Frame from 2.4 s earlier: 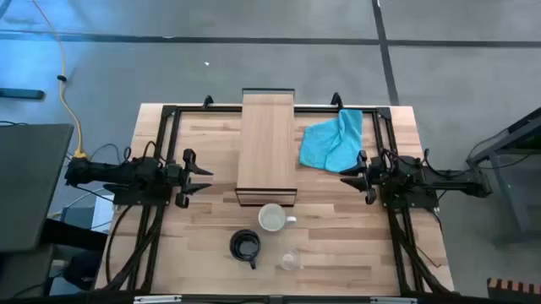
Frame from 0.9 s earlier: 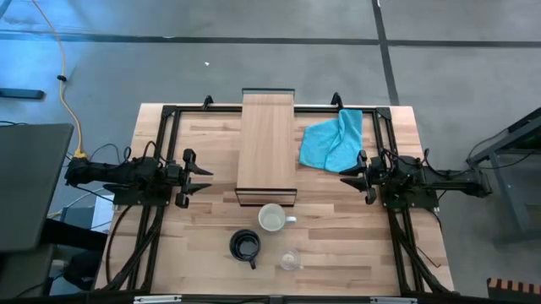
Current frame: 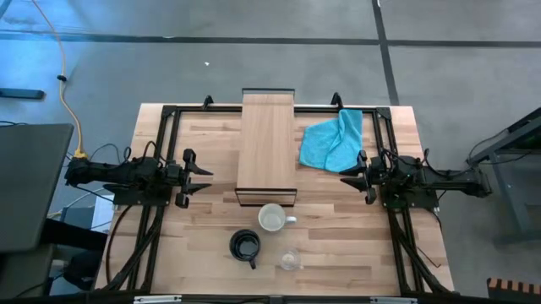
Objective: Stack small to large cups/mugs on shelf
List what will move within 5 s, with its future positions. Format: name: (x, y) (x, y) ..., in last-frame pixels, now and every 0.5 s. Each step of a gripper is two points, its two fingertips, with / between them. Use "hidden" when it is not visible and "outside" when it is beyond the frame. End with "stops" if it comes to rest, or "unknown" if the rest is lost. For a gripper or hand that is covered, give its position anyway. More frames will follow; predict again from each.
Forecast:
robot's right gripper: (340, 180)/(339, 174) (340, 180)/(339, 174) (340, 179)/(339, 174) (342, 175)/(340, 171) (342, 173)/(340, 169) (342, 173)/(341, 168) (342, 172)/(341, 168) (344, 171)/(342, 167) (341, 183)/(339, 179) (322, 209)/(319, 203) (312, 232)/(310, 226)

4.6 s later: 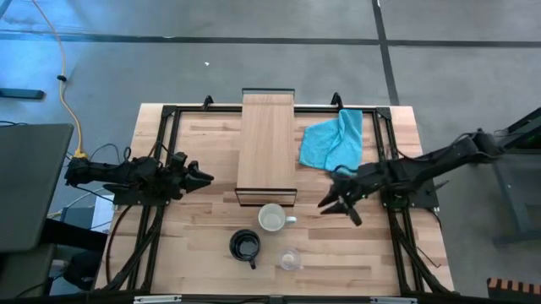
small clear cup: (290, 260) (290, 260) (290, 260) (290, 260) (290, 260) (290, 260) (290, 260) (289, 262) (295, 261) (300, 261) (303, 260)
robot's right gripper: (320, 216)/(317, 210) (311, 234)/(310, 228) (301, 249)/(302, 245) (289, 252)/(290, 249) (294, 250)/(296, 246) (296, 250)/(297, 246) (296, 253)/(297, 248) (294, 256)/(295, 252) (296, 254)/(298, 250) (300, 251)/(300, 250) (305, 248)/(305, 247)

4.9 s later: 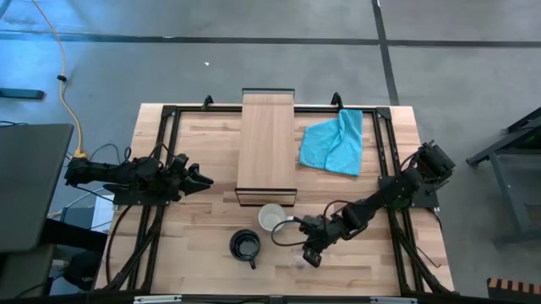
small clear cup: (302, 261) (308, 256) (312, 248) (316, 238) (323, 225) (328, 219) (327, 200) (323, 165) (315, 142) (306, 121) (294, 116)
robot's right gripper: (303, 249)/(303, 248) (307, 245)/(307, 245) (317, 234)/(317, 234) (320, 224)/(321, 224) (330, 208)/(330, 208) (330, 204)/(330, 204) (327, 188)/(327, 188) (327, 152)/(327, 152) (326, 126)/(326, 126) (307, 106)/(307, 106) (295, 106)/(295, 106)

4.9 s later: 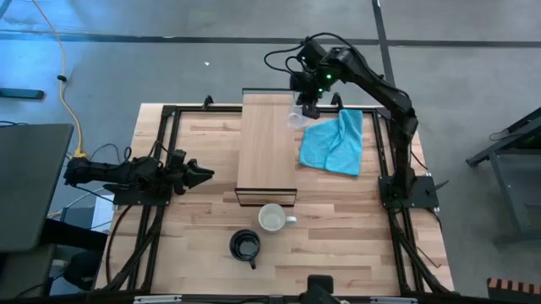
small clear cup: (297, 117) (283, 108) (272, 102) (270, 106) (272, 103) (271, 104) (271, 105) (270, 106) stops
robot's right gripper: (296, 105)/(296, 105) (284, 98)/(284, 98) (276, 89)/(276, 89) (275, 93)/(275, 93) (276, 91)/(276, 91) (274, 93)/(274, 93) (275, 92)/(275, 92) (275, 92)/(275, 92) (273, 96)/(273, 96) stops

